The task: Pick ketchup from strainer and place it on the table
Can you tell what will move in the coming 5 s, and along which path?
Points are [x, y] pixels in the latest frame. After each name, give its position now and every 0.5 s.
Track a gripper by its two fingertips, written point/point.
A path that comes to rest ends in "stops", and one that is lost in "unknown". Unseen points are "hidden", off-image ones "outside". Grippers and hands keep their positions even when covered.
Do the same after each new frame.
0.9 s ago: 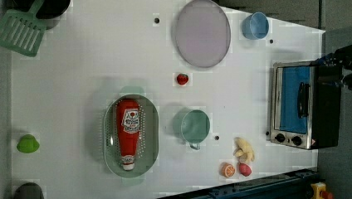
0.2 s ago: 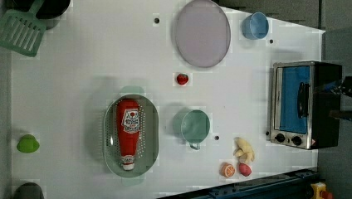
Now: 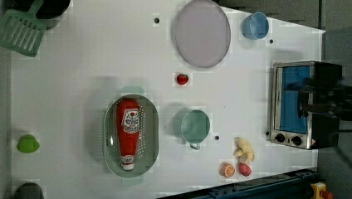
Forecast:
red ketchup bottle: [128, 131] [128, 131] [128, 131] [128, 131] [128, 131] [132, 132] [143, 134] [162, 129] [209, 102] [246, 86] [265, 90]
black robot gripper: [286, 87]/[301, 108] [199, 116]/[206, 128] [144, 125]/[146, 132] [125, 122]/[127, 128] [119, 120]/[120, 126] [119, 118]/[122, 124] [130, 117]/[135, 123] [150, 112]/[158, 118] [199, 86]/[210, 93] [239, 71]/[251, 79] [261, 76]/[272, 85]

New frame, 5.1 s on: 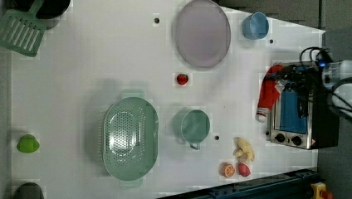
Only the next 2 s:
red ketchup bottle: [270, 91] [233, 99] [222, 102] stops
black robot gripper: [266, 77]/[277, 87] [233, 88]/[244, 99] [230, 92]/[244, 103] [286, 70]/[299, 89] [334, 51]/[345, 76]

